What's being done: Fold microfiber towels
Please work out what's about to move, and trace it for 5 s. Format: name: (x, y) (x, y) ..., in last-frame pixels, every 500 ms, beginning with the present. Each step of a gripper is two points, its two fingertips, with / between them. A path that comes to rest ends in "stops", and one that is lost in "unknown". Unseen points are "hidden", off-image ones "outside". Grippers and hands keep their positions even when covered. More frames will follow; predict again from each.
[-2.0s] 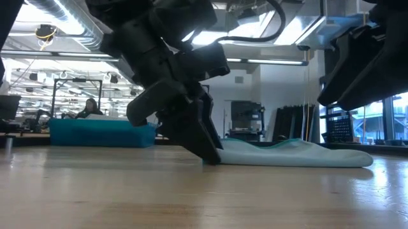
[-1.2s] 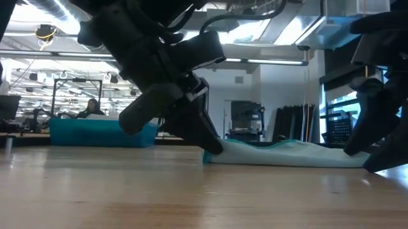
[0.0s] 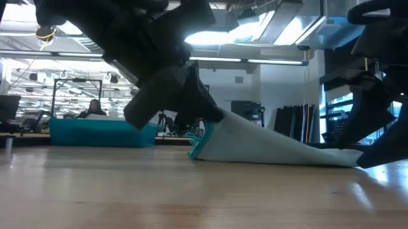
light blue microfiber towel: (266, 144) (250, 131) (246, 123) (234, 117) (175, 94) (129, 83) (114, 95) (115, 92) (115, 94) (116, 98) (118, 102)
robot's left gripper: (221, 117)/(221, 117) (223, 83)/(223, 83) (225, 74)/(225, 74) (208, 62)/(208, 62) (150, 44)/(150, 44) (108, 46)/(108, 46) (100, 62)/(100, 62) (98, 62)/(98, 62) (90, 65)/(90, 65) (88, 68)/(88, 68) (106, 96)/(106, 96)
robot's right gripper: (361, 167)/(337, 149) (345, 170)/(328, 150) (324, 170)/(311, 152) (298, 131)/(297, 130) (223, 104)/(223, 104) (162, 54)/(162, 54) (149, 65)/(149, 65) (149, 74)/(149, 74) (150, 74)/(150, 73) (150, 82)/(150, 82) (151, 89)/(151, 89)

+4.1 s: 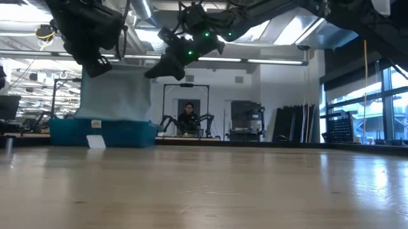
light blue microfiber towel: (115, 95) (117, 99) (118, 103) (119, 107) (118, 111) (118, 114) stops
robot's left gripper: (89, 66)/(89, 66) (90, 71)/(90, 71) (101, 103)/(101, 103) (95, 90)/(95, 90) (91, 93)/(94, 96) (103, 92)/(107, 96) (144, 72)/(146, 73) (136, 38)/(136, 33) (118, 43)/(116, 37) (105, 44)/(101, 37) (94, 36)/(86, 28)
robot's right gripper: (149, 75)/(149, 75) (152, 89)/(152, 89) (151, 91)/(151, 91) (151, 90)/(151, 90) (152, 90)/(152, 88) (158, 88)/(160, 84) (186, 61)/(185, 62) (238, 72)/(237, 73) (281, 69)/(280, 71) (303, 81)/(302, 83) (307, 76)/(306, 77)

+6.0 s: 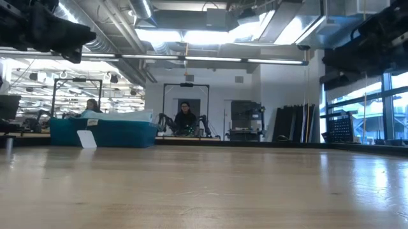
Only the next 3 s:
robot's left gripper: (94, 35)/(90, 32) (95, 32)/(95, 32) (103, 50)/(103, 50) stops

